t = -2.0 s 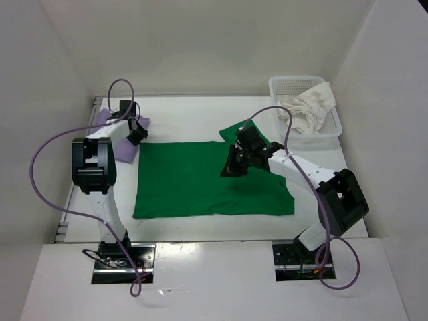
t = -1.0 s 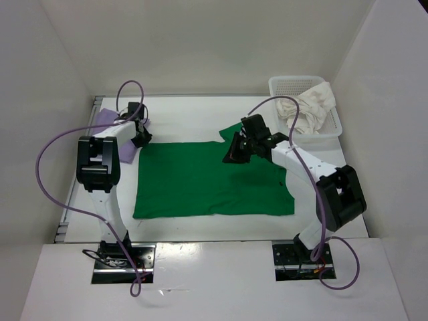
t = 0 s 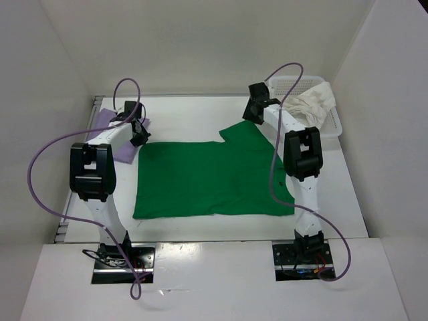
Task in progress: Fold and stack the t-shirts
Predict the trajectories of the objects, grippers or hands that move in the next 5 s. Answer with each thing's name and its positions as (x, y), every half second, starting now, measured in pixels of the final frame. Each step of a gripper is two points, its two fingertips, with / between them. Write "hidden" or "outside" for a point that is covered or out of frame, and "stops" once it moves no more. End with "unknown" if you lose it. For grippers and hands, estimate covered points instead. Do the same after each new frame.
green t-shirt: (214, 177) (214, 177) (214, 177) (214, 177) (213, 180) (213, 189) (213, 190) (212, 190) (200, 182) (184, 164) (184, 164)
robot's left gripper: (144, 142)/(144, 142) (145, 144)/(145, 144) (146, 144)/(146, 144) (148, 144)/(148, 144) (139, 153)/(139, 153) (138, 168)/(138, 168) (126, 165)/(131, 160) (155, 174)/(160, 170) (138, 183)/(142, 177) (147, 185)/(154, 177) (158, 161)/(158, 160)
robot's right gripper: (247, 119)/(254, 121) (249, 120)/(257, 123) (248, 120)/(250, 121) (252, 128)/(252, 128) (270, 149)/(270, 149) (278, 175)/(278, 175) (280, 186)/(283, 187) (267, 175)/(267, 175) (237, 155)/(237, 155) (214, 112)/(215, 113) (218, 146)/(218, 146)

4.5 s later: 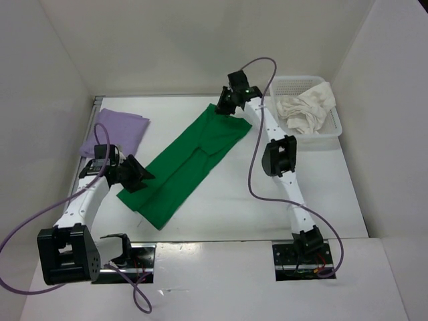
green t-shirt: (184, 164) (184, 164) (183, 161) (183, 158) (184, 156) (190, 155) (204, 159) (205, 159) (206, 164) (207, 146) (207, 141)
robot's left gripper: (147, 185)/(154, 177) (158, 161)/(159, 160) (167, 165)/(167, 164) (163, 164)/(171, 159) (144, 169)/(153, 161) (161, 177)/(171, 172) (167, 203)/(174, 199) (174, 220)/(181, 215) (177, 218)/(177, 218) (178, 161)/(178, 161) (182, 143)/(182, 142)
robot's right gripper: (213, 112)/(215, 113) (218, 146)/(218, 146) (231, 146)/(231, 146) (221, 121)/(229, 124) (192, 196)/(202, 198) (220, 188)/(220, 188) (234, 205)/(242, 210) (233, 212)/(238, 216) (233, 219)/(233, 219) (231, 162)/(231, 162) (232, 148)/(232, 148)

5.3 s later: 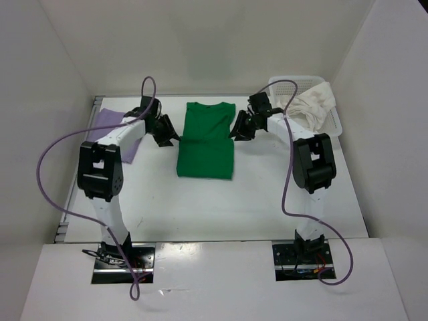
green t-shirt: (207, 141) (207, 141) (205, 143) (204, 144) (202, 153) (201, 160) (202, 155) (202, 150) (203, 147) (182, 132) (133, 106)
robot's left gripper: (174, 144)/(181, 140) (183, 173)/(190, 169) (179, 176)/(188, 169) (172, 180)/(180, 173) (177, 179)/(177, 179) (169, 194)/(169, 194) (178, 137)/(178, 137) (161, 134)/(171, 123) (176, 160)/(187, 152) (196, 135)/(196, 135) (109, 127)/(116, 113)
robot's right gripper: (230, 137)/(234, 139) (223, 171)/(223, 171) (229, 176)/(231, 176) (226, 178)/(232, 181) (226, 182)/(226, 182) (229, 197)/(229, 197) (228, 132)/(228, 132) (222, 120)/(231, 126) (232, 140)/(234, 141) (233, 143)/(239, 147) (232, 145)/(240, 149)

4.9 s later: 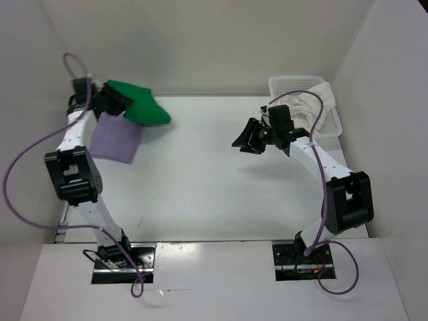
green t-shirt: (135, 104) (121, 123) (118, 126) stops
white t-shirt: (308, 108) (308, 108) (307, 109) (307, 109) (300, 93) (273, 82) (236, 125) (211, 171) (211, 169) (205, 154) (199, 142)
robot's left gripper: (131, 106)/(135, 101) (109, 145)/(117, 126) (187, 156)/(193, 152) (194, 173)/(202, 169) (196, 166)/(204, 162) (183, 149)/(190, 143) (150, 142)/(155, 133) (155, 163)/(166, 153) (173, 183)/(173, 183) (168, 129)/(174, 125) (135, 165)/(139, 159)
robot's right gripper: (233, 145)/(240, 149) (236, 146)/(237, 147) (294, 94)/(301, 100) (305, 103)/(319, 113) (311, 99)/(311, 99) outside (234, 40)/(234, 40) (235, 108)/(243, 114) (255, 147)/(260, 150) (259, 154)/(266, 160) (256, 153)/(263, 159)

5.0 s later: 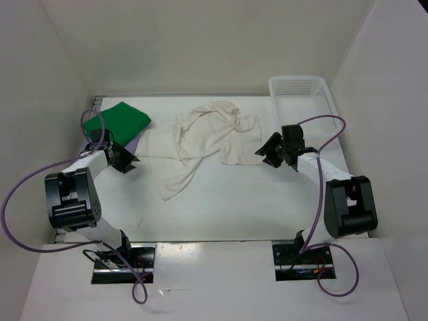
white t-shirt: (199, 142) (199, 142) (199, 142) (199, 142) (200, 142) (201, 138) (212, 126) (251, 142) (207, 126) (191, 74) (202, 122)
robot's left gripper: (135, 165)/(139, 159) (136, 160)/(138, 155) (136, 153)/(136, 153) (137, 142)/(137, 142) (144, 147)/(144, 147) (149, 145)/(149, 145) (106, 55)/(106, 55) (103, 63)/(103, 63) (126, 74)/(126, 74) (89, 46)/(89, 46) (124, 152)/(124, 152)
robot's right gripper: (256, 153)/(263, 159) (252, 154)/(259, 160) (257, 153)/(264, 160) (262, 157)/(268, 163) (258, 160)/(261, 163) (260, 156)/(260, 156) (315, 49)/(315, 49) (322, 16)/(322, 16) (263, 47)/(263, 47) (303, 8)/(303, 8) (273, 169)/(273, 169)

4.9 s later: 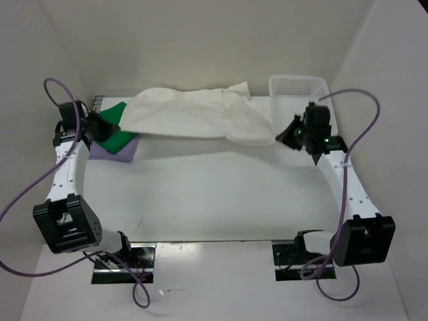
white t-shirt: (201, 114) (206, 142) (209, 142) (207, 134) (205, 131) (205, 131) (205, 131) (205, 131) (206, 132) (205, 152) (209, 164)
robot's left gripper: (118, 127)/(118, 127) (131, 178)/(131, 178) (130, 156)/(130, 156) (128, 145)/(128, 145) (126, 143)/(127, 141) (124, 152)/(127, 148) (133, 172)/(135, 168) (136, 166)/(136, 166) (136, 166)/(136, 166) (135, 190)/(135, 190) (140, 197)/(140, 197)
robot's right gripper: (277, 136)/(277, 136) (276, 184)/(276, 184) (268, 163)/(268, 163) (266, 125)/(266, 125) (267, 114)/(267, 114) (270, 122)/(271, 123) (273, 158)/(280, 165) (276, 161)/(280, 165) (283, 164)/(283, 164) (283, 181)/(283, 181) (294, 181)/(295, 182)

